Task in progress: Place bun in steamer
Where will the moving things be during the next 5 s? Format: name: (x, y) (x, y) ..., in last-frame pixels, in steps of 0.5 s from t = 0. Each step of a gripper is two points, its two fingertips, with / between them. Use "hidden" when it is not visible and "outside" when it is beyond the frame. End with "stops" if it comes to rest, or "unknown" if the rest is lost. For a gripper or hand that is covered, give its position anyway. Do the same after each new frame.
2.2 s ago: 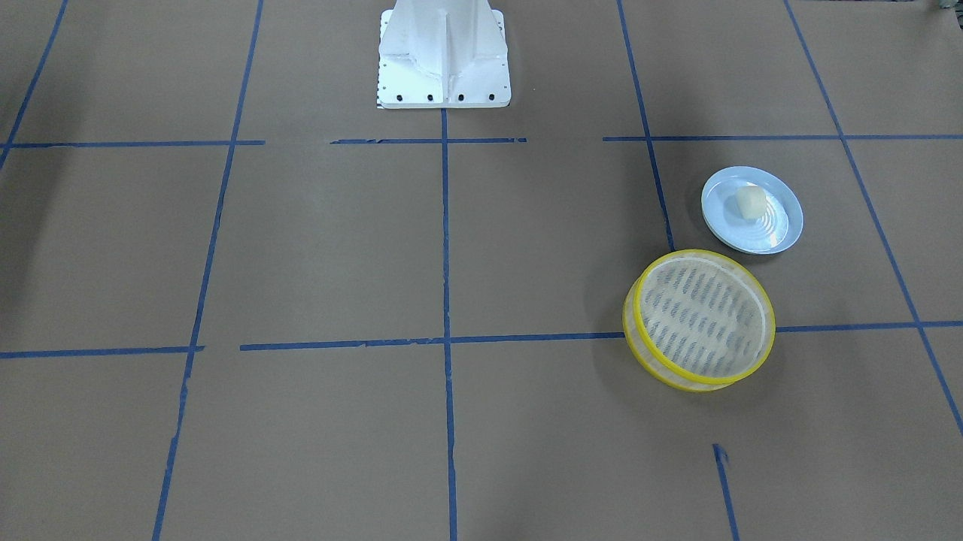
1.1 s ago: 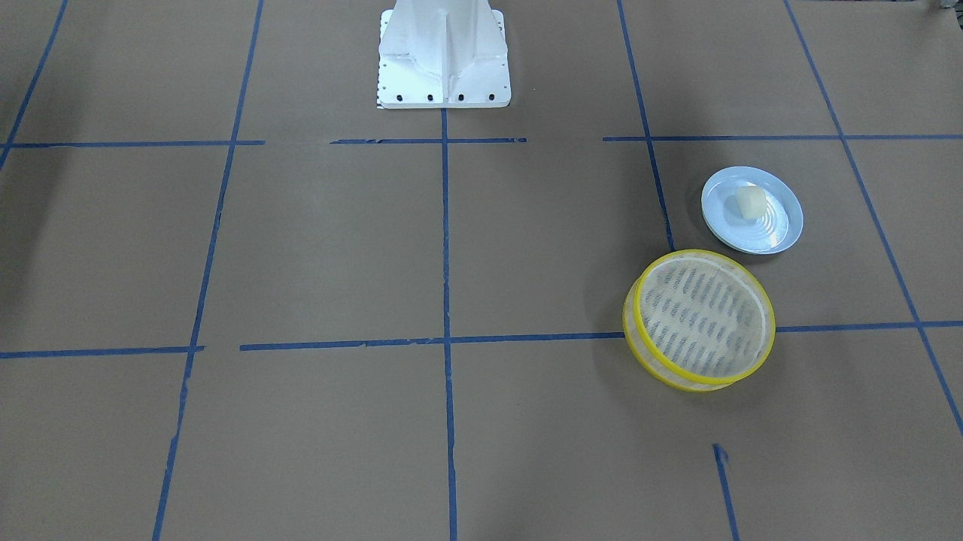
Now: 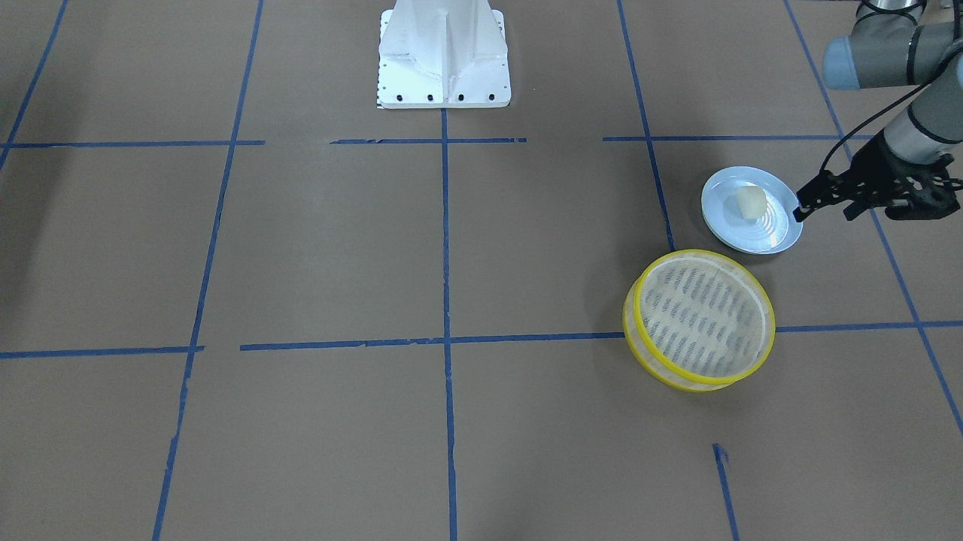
white bun: (749, 201) (749, 201) (749, 201) (749, 201) (749, 201) (755, 210) (761, 220) (759, 242) (736, 295) (719, 314) (706, 312)
robot's left gripper: (843, 216)/(796, 218) (791, 209)/(746, 213) (774, 205)/(732, 208) (768, 200)/(728, 203) (761, 200)/(731, 202) (751, 200)/(735, 201) (764, 200)/(752, 200) (756, 243)/(744, 243) (736, 296)/(723, 298) (703, 307)/(690, 309) (692, 303)/(680, 305)

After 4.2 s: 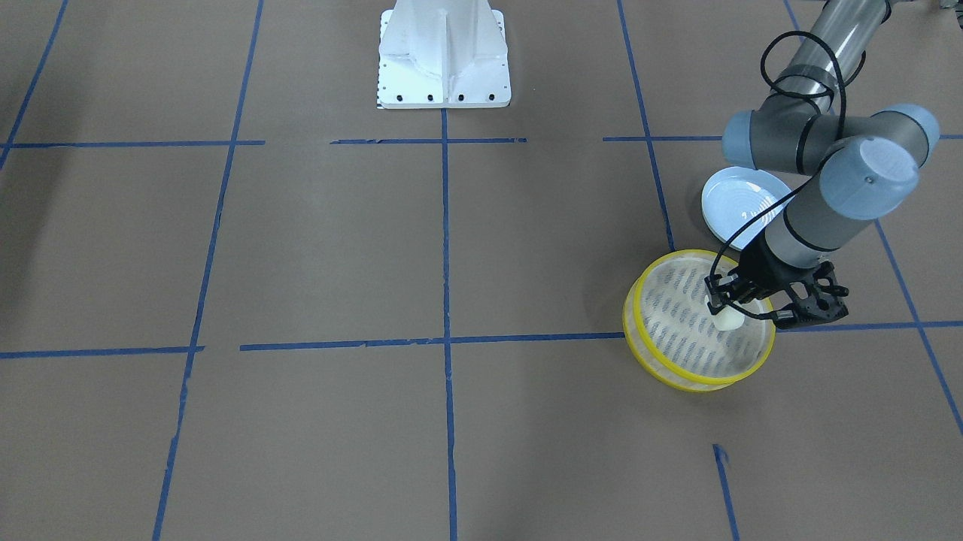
white bun: (727, 316) (714, 313) (700, 311) stops
robot's left gripper: (724, 307)/(711, 309) (695, 305)/(683, 307) (692, 303)/(679, 305) (699, 305)/(683, 308) (704, 308)/(688, 311) (707, 307)/(687, 311) (717, 303)/(680, 310) (752, 300)/(700, 307) (879, 253)/(820, 253) outside outside

